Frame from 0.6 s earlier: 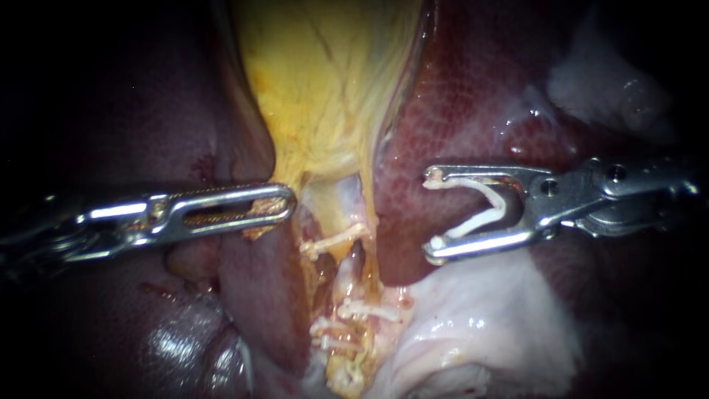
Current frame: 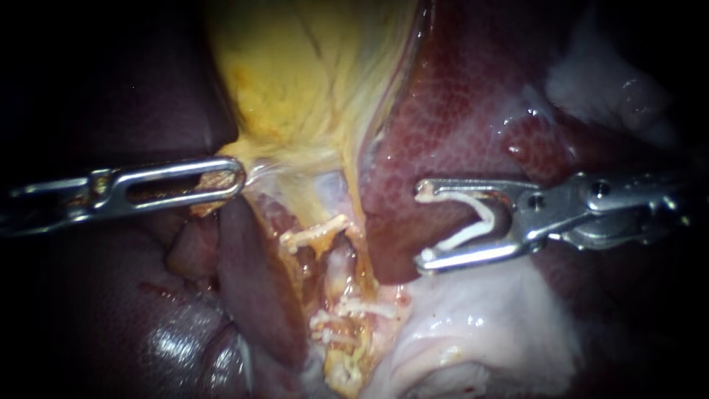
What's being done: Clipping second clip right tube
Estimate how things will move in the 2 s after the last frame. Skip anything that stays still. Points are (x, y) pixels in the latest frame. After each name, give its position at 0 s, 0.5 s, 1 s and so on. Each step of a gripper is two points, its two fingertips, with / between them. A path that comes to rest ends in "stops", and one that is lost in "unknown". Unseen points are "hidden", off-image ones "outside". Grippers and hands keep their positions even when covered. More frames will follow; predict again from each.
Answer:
white surgical clip: (459, 223) (411, 247) (382, 267) (365, 285) (351, 299)
right gripper: (417, 188)/(418, 265) (379, 220)/(377, 279) (354, 249)/(351, 291) (338, 275)/(335, 300) (326, 296)/(322, 308)

